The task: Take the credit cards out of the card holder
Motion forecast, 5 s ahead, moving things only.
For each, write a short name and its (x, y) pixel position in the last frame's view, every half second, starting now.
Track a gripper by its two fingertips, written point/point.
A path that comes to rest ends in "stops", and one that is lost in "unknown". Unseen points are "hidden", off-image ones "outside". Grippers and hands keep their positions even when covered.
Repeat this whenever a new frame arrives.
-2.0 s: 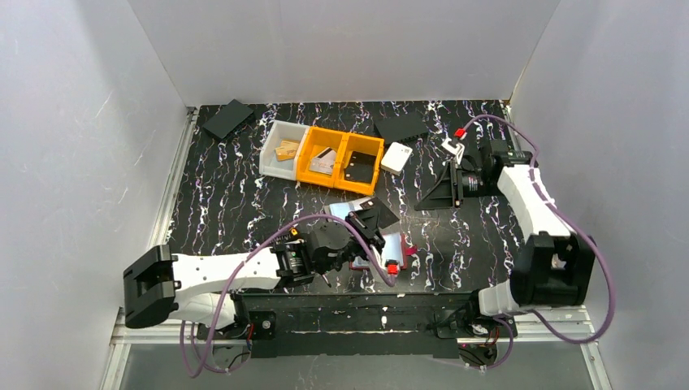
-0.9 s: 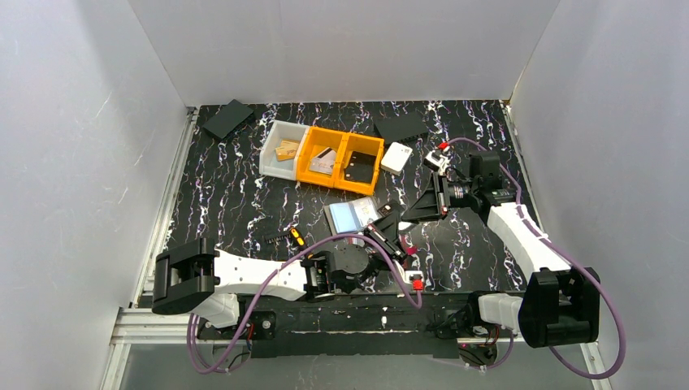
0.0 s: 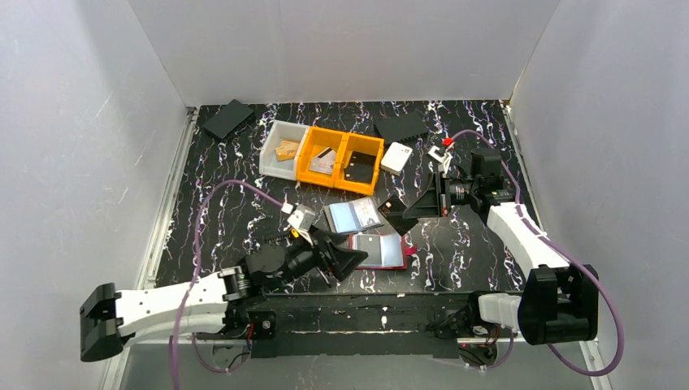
black credit card: (397, 214) (397, 212) (391, 210) (365, 180) (358, 172) (358, 172) (359, 169) stops
left gripper: (368, 254)/(363, 257) (361, 220)/(357, 225) (354, 219)/(340, 194) (322, 234)/(307, 216) (305, 241)/(295, 226) (302, 241)/(293, 226) (301, 241)/(293, 226) (306, 243)/(297, 227) (322, 248)/(312, 232) (338, 252)/(327, 237) (354, 257)/(342, 241)
right gripper: (403, 217)/(406, 212) (403, 214)/(406, 210) (398, 210)/(398, 205) (368, 177)/(367, 172) (361, 167)/(358, 163) (360, 173)/(355, 168) (362, 169)/(355, 164) (368, 169)/(362, 163) (385, 184)/(386, 174) (401, 198)/(410, 186) (418, 213)/(433, 198)

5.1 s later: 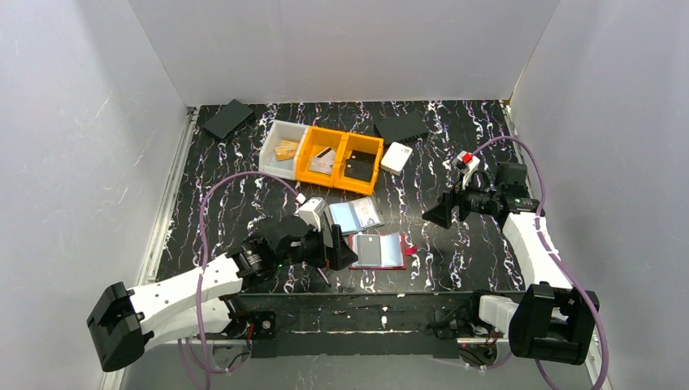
left gripper: (357, 259)/(346, 242) (363, 255)/(352, 240) (368, 252)/(357, 238) (369, 252)/(358, 238) (375, 247)/(365, 234) (372, 251)/(363, 241) (372, 253)/(361, 248) (374, 253)/(362, 252) (384, 250)/(373, 250) (393, 247)/(383, 247) (400, 243)/(390, 242)
right gripper: (422, 217)/(439, 200) (423, 217)/(440, 200) (423, 218)/(440, 200) (422, 221)/(440, 202) (422, 223)/(440, 203) (422, 223)/(440, 203) (422, 223)/(440, 203) (421, 223)/(440, 203) (419, 225)/(436, 205) (417, 227)/(433, 207) (410, 226)/(424, 209)

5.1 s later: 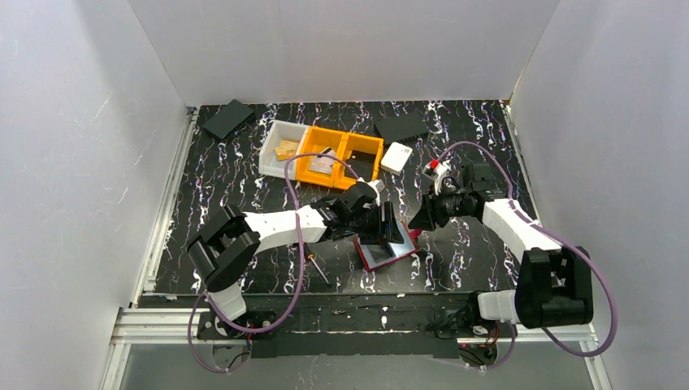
left gripper: (402, 241)/(392, 240) (408, 239)/(397, 238) (400, 241)/(391, 238) (393, 241)/(386, 232) (391, 232)/(384, 226) (391, 231)/(385, 226) (389, 231)/(384, 228) (389, 231)/(383, 228) (384, 232)/(379, 228) stops
right gripper: (408, 226)/(421, 209) (406, 231)/(412, 215) (401, 234)/(401, 219) (395, 234)/(399, 223) (393, 229)/(398, 222) stops

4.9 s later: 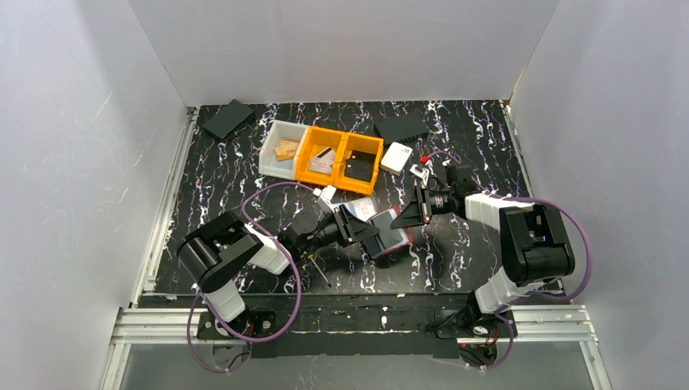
black credit card: (371, 240) (370, 242) (370, 242) (370, 243) (369, 244) (368, 245) (370, 241) (372, 242) (367, 244) (364, 250) (364, 255)
left gripper: (379, 231)/(375, 227) (380, 231)/(376, 227) (380, 231)/(376, 227) (380, 231)/(376, 227) (379, 232)/(375, 228) (378, 233)/(373, 229) (374, 234)/(369, 231) (365, 240)/(361, 236) (361, 242)/(358, 239) (357, 247)/(354, 244) (359, 252)/(355, 249)
right gripper: (390, 227)/(394, 222) (390, 228)/(394, 223) (390, 228)/(394, 223) (391, 228)/(395, 223) (390, 229)/(395, 224) (390, 231)/(394, 225) (391, 230)/(395, 224) (391, 229)/(395, 224) (396, 230)/(401, 221) (406, 227)/(413, 213) (403, 230)/(411, 213)

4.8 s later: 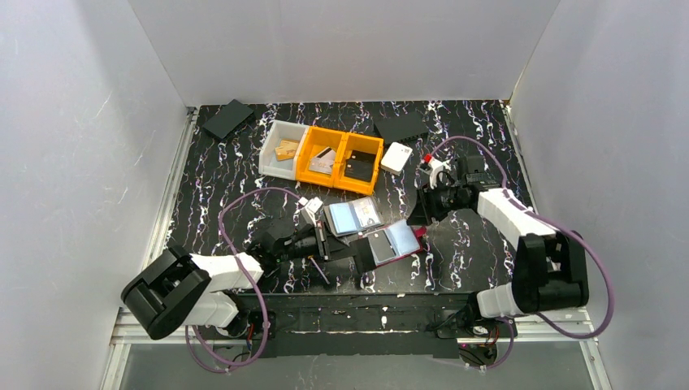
black credit card: (362, 255) (370, 254) (376, 254) (378, 255) (380, 256) (385, 240) (400, 198) (388, 222) (379, 235) (377, 236) (369, 230)
left gripper: (356, 252)/(353, 249) (363, 251)/(360, 248) (369, 251)/(366, 248) (371, 253)/(368, 249) (374, 255)/(371, 249) (362, 255)/(355, 248) (345, 241)/(337, 235) (354, 226)/(348, 221) (362, 221)/(357, 215) (371, 228)/(367, 221) (365, 225)/(360, 221)
right gripper: (407, 224)/(416, 207) (395, 243)/(401, 225) (386, 256)/(392, 240) (386, 256)/(391, 245) (386, 256)/(390, 248) (392, 241)/(393, 235) (406, 200)/(409, 196) (393, 221)/(397, 218) (384, 232)/(388, 228) (382, 233)/(386, 230) (391, 237)/(387, 228)

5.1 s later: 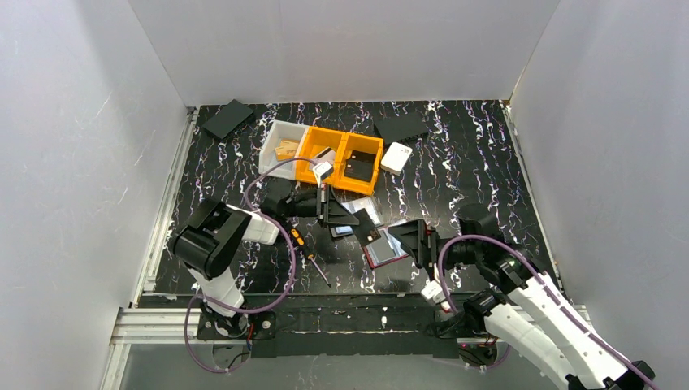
black credit card: (366, 227) (353, 221) (357, 237) (367, 241) (374, 240) (379, 235) (381, 222) (381, 222) (372, 212) (352, 179) (351, 171)
left gripper: (361, 223)/(356, 220) (348, 219)/(345, 216) (355, 233)/(351, 230) (364, 236)/(360, 233) (365, 239)/(357, 228) (364, 241)/(350, 221) (374, 232)/(366, 222) (383, 223)/(376, 218) (372, 214)/(368, 210) (349, 182)/(345, 179) (349, 171)/(343, 170)
right gripper: (394, 238)/(388, 227) (420, 216)/(393, 212) (389, 237)/(377, 219) (380, 239)/(375, 225) (380, 235)/(379, 228) (384, 227)/(386, 222) (388, 214)/(390, 210) (388, 215)/(390, 209) (394, 218)/(398, 201) (411, 208)/(422, 190) (417, 206)/(428, 190)

